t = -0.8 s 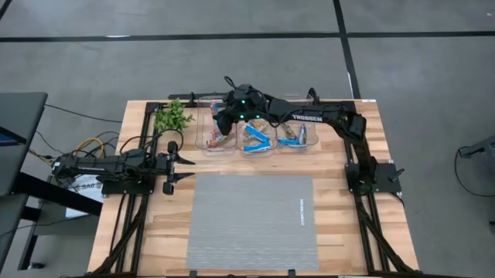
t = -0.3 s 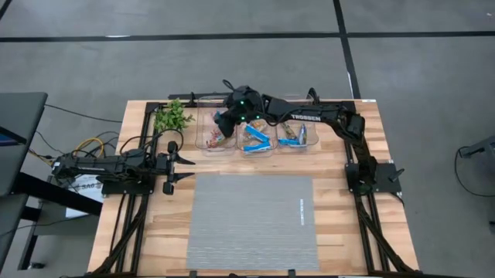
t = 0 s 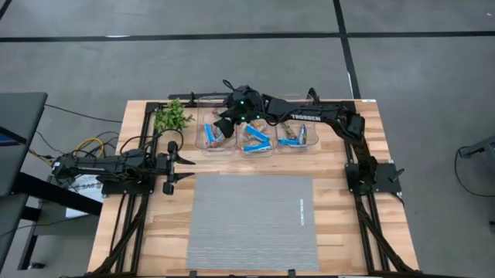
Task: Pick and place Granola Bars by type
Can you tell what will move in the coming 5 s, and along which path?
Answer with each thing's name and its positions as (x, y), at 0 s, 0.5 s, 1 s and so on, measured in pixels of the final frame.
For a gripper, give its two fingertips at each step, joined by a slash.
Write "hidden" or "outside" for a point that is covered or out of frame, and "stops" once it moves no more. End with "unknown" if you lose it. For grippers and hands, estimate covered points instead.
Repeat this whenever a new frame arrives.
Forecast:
robot's right gripper: (215, 124)/(220, 116) (222, 133)/(226, 126) (281, 181)/(281, 171) (302, 191)/(298, 180) (306, 194)/(302, 182) stops

